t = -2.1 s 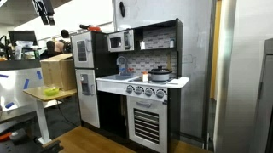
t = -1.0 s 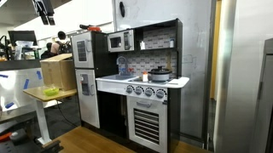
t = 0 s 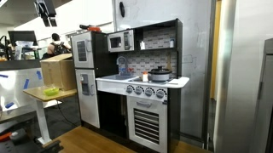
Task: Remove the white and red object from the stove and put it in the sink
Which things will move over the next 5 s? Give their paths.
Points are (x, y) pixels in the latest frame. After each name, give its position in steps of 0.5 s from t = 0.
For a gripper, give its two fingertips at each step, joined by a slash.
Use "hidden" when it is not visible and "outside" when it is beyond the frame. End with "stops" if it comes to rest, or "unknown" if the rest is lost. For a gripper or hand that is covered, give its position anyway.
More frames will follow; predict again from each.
gripper: (54, 27)/(48, 27) (72, 32)/(62, 34) (96, 36)/(84, 39) (97, 36)/(84, 39) (100, 37)/(87, 40) (122, 42)/(108, 44) (131, 50)/(118, 51) (135, 59)/(123, 59) (135, 60)/(123, 60) (147, 72)/(134, 70) (149, 74)/(137, 72)

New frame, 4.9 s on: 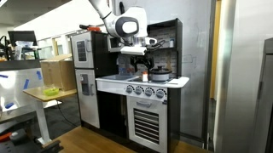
white bottle with red cap: (145, 76) (145, 76) (145, 76) (145, 74) (140, 69) (135, 68) (133, 69) (131, 71) (125, 72) (120, 75) (123, 76)
gripper: (149, 74)/(137, 72) (150, 77)/(140, 75) (150, 78)/(145, 77) (149, 76)/(145, 76) (144, 69)/(140, 68) (137, 69)/(134, 68) (133, 70)/(129, 70) (132, 72)/(128, 71) (127, 73)/(123, 72) (121, 76)/(117, 75) (126, 76)/(122, 75)

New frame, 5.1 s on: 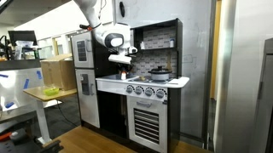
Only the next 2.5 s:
gripper: (126, 76)/(123, 75) (127, 77)/(124, 77) (125, 80)/(120, 79) (126, 80)/(116, 77) (126, 78)/(115, 75) (125, 73)/(114, 69)

